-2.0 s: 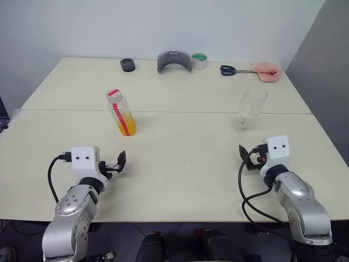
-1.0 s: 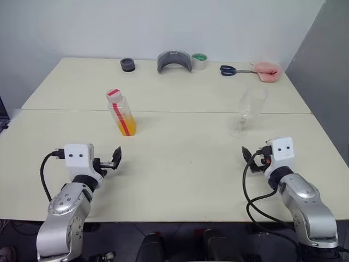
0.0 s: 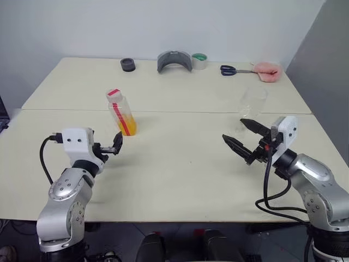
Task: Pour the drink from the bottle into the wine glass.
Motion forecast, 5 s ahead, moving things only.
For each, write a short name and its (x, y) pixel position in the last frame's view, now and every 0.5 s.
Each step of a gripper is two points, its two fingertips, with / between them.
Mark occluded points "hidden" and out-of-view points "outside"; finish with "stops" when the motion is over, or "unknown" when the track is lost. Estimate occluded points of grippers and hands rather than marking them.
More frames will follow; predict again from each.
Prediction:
left gripper: (121, 131)/(93, 130) (121, 120)/(93, 118) (123, 112)/(95, 111) (127, 109)/(100, 107) (131, 106)/(104, 104) (133, 101)/(106, 100) (134, 96)/(108, 95) (135, 95)/(110, 94) (132, 94)/(112, 93) (135, 95)/(111, 94) (136, 96)/(110, 95)
right gripper: (222, 135)/(240, 120) (214, 137)/(228, 118) (214, 134)/(230, 115) (215, 134)/(232, 116) (217, 138)/(233, 120) stops

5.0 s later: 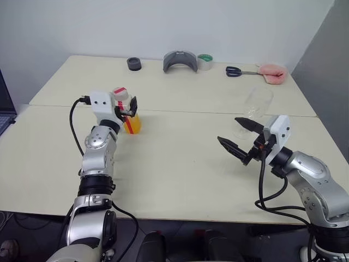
clear bottle of orange drink: (128, 112) (125, 112) (136, 110) (167, 113) (175, 111) (178, 111) (179, 112) (180, 111) (185, 123) (179, 121) (178, 116)
white bottle cap with red stripe: (121, 93) (117, 93) (129, 88) (165, 92) (174, 89) (177, 89) (179, 90) (179, 88) (184, 95) (178, 96) (175, 93)
left gripper: (136, 96)/(110, 95) (131, 97)/(112, 96) (143, 95)/(124, 92) (179, 103)/(162, 96) (188, 102)/(172, 96) (190, 102)/(174, 96) (190, 104)/(174, 97) (193, 104)/(177, 97) (200, 119)/(190, 106) (194, 117)/(183, 105) (190, 109)/(174, 100)
right gripper: (218, 136)/(234, 118) (218, 135)/(236, 117) (214, 121)/(233, 103) (186, 103)/(204, 87) (173, 101)/(192, 88) (166, 93)/(187, 84) (168, 87)/(182, 81) (171, 85)/(182, 79) (170, 103)/(171, 87) (185, 112)/(195, 91) (179, 92)/(202, 77)

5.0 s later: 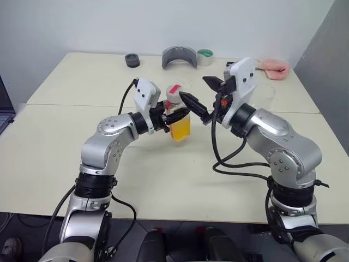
clear bottle of orange drink: (178, 116) (182, 113) (184, 114) (184, 115) (176, 124) (182, 123) (183, 118) (183, 115) (183, 116) (177, 129) (178, 127)
white bottle cap with red stripe: (175, 93) (179, 91) (181, 92) (182, 92) (174, 97) (181, 98) (181, 93) (182, 91) (182, 92) (176, 102) (178, 100)
left gripper: (190, 109)/(174, 100) (195, 106)/(178, 99) (196, 108)/(180, 100) (197, 109)/(181, 100) (191, 122)/(184, 108) (197, 121)/(188, 107) (197, 114)/(184, 104) (196, 111)/(182, 102) (197, 111)/(182, 102) (193, 127)/(186, 112) (195, 126)/(188, 111)
right gripper: (179, 92)/(202, 77) (170, 103)/(192, 87) (172, 96)/(189, 85) (173, 93)/(187, 84) (170, 100)/(172, 86) (187, 98)/(196, 81) (176, 96)/(193, 79) (170, 93)/(190, 78) (173, 92)/(184, 82) (171, 104)/(172, 90) (188, 106)/(195, 83)

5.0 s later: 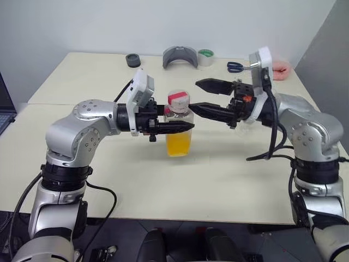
clear bottle of orange drink: (178, 127) (180, 119) (181, 119) (182, 120) (182, 120) (181, 122) (174, 117) (156, 106) (120, 94) (113, 109) (117, 111)
white bottle cap with red stripe: (178, 100) (180, 93) (180, 93) (182, 87) (203, 94) (237, 131) (241, 148) stops
left gripper: (195, 126)/(188, 111) (195, 116)/(185, 103) (196, 116)/(186, 103) (198, 116)/(188, 104) (198, 117)/(187, 105) (196, 117)/(185, 106) (188, 111)/(175, 102) (168, 97)/(150, 91) (129, 82)/(107, 81) (120, 96)/(100, 95) (127, 99)/(101, 98)
right gripper: (188, 106)/(195, 83) (176, 104)/(190, 81) (171, 96)/(184, 78) (171, 87)/(180, 74) (193, 94)/(202, 83) (227, 127)/(239, 122) (223, 137)/(237, 128) (205, 121)/(219, 101) (191, 116)/(203, 92) (187, 115)/(201, 92) (188, 112)/(203, 90)

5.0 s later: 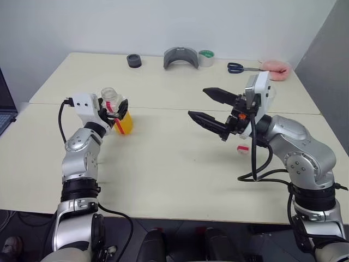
clear bottle of orange drink: (117, 111) (117, 112) (116, 112) (113, 113) (113, 113) (112, 113) (112, 113) (111, 114) (110, 115) stops
white bottle cap with red stripe: (243, 149) hidden hidden (239, 147) (239, 147) (239, 147) (238, 147) (238, 147) hidden (237, 147) (236, 147)
clear wine glass: (255, 109) (255, 109) (253, 109) (250, 109) (250, 109) (250, 109) (249, 109) (249, 108) (201, 97) (181, 112) (181, 112)
left gripper: (127, 99)/(101, 98) (121, 120)/(96, 119) (138, 137)/(117, 129) (164, 145)/(147, 128) (163, 147)/(146, 131) (163, 148)/(146, 131) (164, 147)/(147, 130) (167, 151)/(151, 134) (153, 154)/(130, 144) (133, 166)/(104, 160) (123, 156)/(95, 150)
right gripper: (188, 112)/(203, 90) (194, 130)/(209, 110) (213, 138)/(231, 124) (235, 132)/(258, 128) (233, 127)/(255, 123) (231, 123)/(253, 119) (230, 118)/(251, 116) (237, 117)/(243, 116) (190, 111)/(195, 108) (177, 123)/(182, 120) (180, 129)/(193, 119)

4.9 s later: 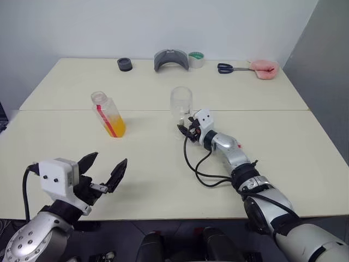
clear bottle of orange drink: (109, 115) (107, 115) (107, 115) (108, 114) (109, 114) (111, 113) (111, 112) (111, 109) (119, 93) (136, 85) (149, 81)
left gripper: (127, 158)/(98, 152) (109, 145)/(80, 140) (108, 141)/(81, 138) (107, 130)/(82, 123) (111, 120)/(87, 113) (115, 115)/(91, 108) (122, 110)/(99, 103) (121, 102)/(104, 97) (131, 88)/(113, 81) (149, 86)/(134, 74) (164, 84)/(150, 70)
right gripper: (177, 125)/(190, 117) (193, 146)/(206, 129) (194, 152)/(202, 127) (194, 142)/(206, 119) (195, 137)/(209, 115) (196, 136)/(209, 114) (196, 134)/(210, 113) (197, 130)/(213, 110) (201, 122)/(220, 103) (205, 117)/(225, 99) (205, 114)/(226, 97)

